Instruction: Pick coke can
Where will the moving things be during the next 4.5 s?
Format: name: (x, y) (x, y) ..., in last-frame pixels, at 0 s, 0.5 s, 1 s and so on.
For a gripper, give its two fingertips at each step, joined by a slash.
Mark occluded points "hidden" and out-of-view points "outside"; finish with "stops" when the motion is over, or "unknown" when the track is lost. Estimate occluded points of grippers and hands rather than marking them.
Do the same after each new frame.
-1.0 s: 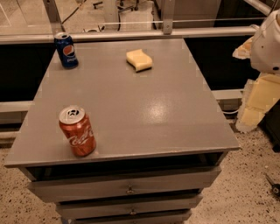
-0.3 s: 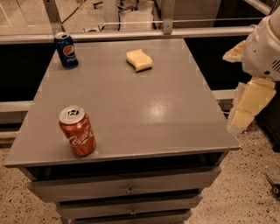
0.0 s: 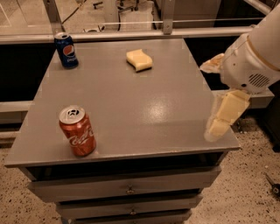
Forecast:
red coke can: (77, 131) (77, 131) (77, 131) (77, 131) (77, 131) (77, 131) (77, 131) (82, 125) (87, 119) (106, 110)
robot gripper: (200, 68)/(210, 139) (164, 84)/(173, 154) (127, 95)/(134, 166) (122, 94)/(125, 165) (110, 94)/(105, 163) (95, 99)/(88, 161) (80, 105)/(72, 159) (82, 106)/(73, 148) (84, 108)/(74, 138) (101, 98)/(92, 130)

